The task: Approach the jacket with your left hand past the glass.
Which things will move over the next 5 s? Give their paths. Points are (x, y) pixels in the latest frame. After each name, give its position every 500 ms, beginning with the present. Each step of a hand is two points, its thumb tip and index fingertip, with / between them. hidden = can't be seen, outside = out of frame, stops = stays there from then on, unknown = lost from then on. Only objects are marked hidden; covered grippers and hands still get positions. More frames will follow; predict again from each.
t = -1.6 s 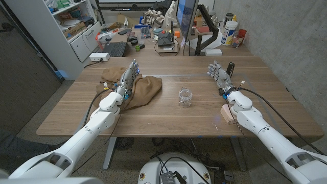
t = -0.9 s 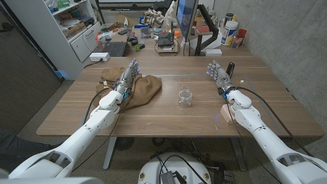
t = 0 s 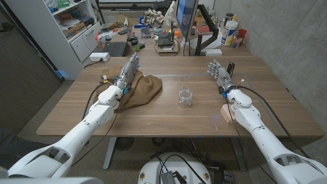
left robot hand: (135, 53)/(137, 57) (137, 49)/(139, 53) (138, 45)/(141, 49) (136, 43)/(139, 46) (132, 42)/(136, 44) (129, 43)/(132, 45) (125, 44)/(128, 46) (121, 45)/(124, 48) (116, 46)/(119, 48) (112, 47)/(115, 50) (111, 48)/(112, 50)

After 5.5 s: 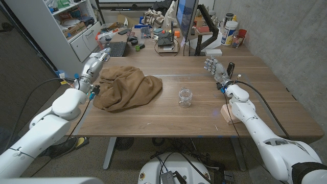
left robot hand: (109, 49)/(109, 49) (109, 49)/(107, 49) (109, 49)/(105, 48) (108, 49)/(103, 48) (108, 50)/(102, 48) (112, 51)/(104, 48) (115, 53)/(107, 49) (118, 54)/(111, 50) (121, 57)/(113, 51) (124, 61)/(115, 54) (125, 65)/(117, 58)

